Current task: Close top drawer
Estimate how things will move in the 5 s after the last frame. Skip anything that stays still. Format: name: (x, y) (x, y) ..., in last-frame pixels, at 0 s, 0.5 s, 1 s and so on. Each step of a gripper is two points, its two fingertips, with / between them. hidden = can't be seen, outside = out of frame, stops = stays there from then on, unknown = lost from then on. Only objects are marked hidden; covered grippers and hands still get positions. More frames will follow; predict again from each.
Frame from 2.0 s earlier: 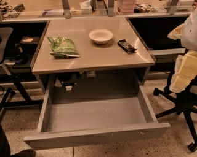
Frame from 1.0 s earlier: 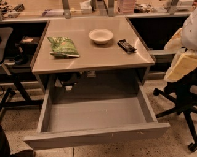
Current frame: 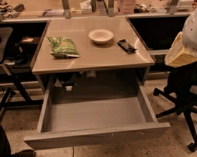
robot gripper with yellow padded fingers: (167, 63)/(166, 60) (184, 81)/(183, 78) (194, 108)/(193, 104) (190, 111)/(189, 107) (183, 124)/(182, 121) (172, 145)/(171, 141) (167, 156)/(166, 153) (161, 155)/(159, 152) (151, 147)/(149, 144) (145, 141)/(143, 137) (142, 138)/(141, 134)

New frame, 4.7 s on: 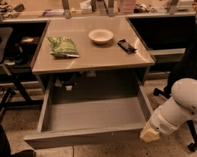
gray wooden drawer: (96, 107) (96, 107) (96, 106) (95, 100) (95, 97) (95, 97) (95, 97) (95, 97) (95, 97) (95, 95) (95, 94)
robot gripper with yellow padded fingers: (143, 138)/(141, 135) (142, 138)/(141, 134) (142, 137)/(141, 134) (142, 149)/(146, 120) (142, 153)/(148, 116) (140, 147)/(144, 124) (141, 140)/(141, 130) (140, 135)/(139, 132) (136, 127)/(135, 124) (132, 123)/(131, 120) (129, 121)/(129, 118)

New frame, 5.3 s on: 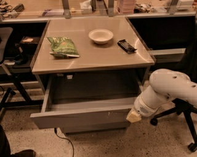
gray wooden drawer: (95, 94) (95, 94) (94, 90) (94, 86) (94, 85) (94, 85) (94, 85) (93, 83) (93, 82) (93, 80) (93, 78)
robot gripper with yellow padded fingers: (128, 120)/(128, 117) (129, 120)/(128, 117) (127, 127)/(131, 110) (126, 133)/(134, 103) (126, 131)/(133, 105) (125, 123)/(128, 111) (123, 114)/(122, 112) (115, 107)/(114, 105) (115, 108)/(114, 105) (114, 112)/(117, 100) (114, 117)/(119, 96)

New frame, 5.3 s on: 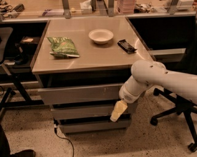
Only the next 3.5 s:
robot gripper with yellow padded fingers: (113, 120)/(121, 93) (114, 114)/(118, 98) (115, 108)/(115, 104) (112, 101)/(111, 98) (108, 94)/(107, 92) (108, 94)/(108, 91) (108, 94)/(108, 91) (106, 102)/(111, 85)

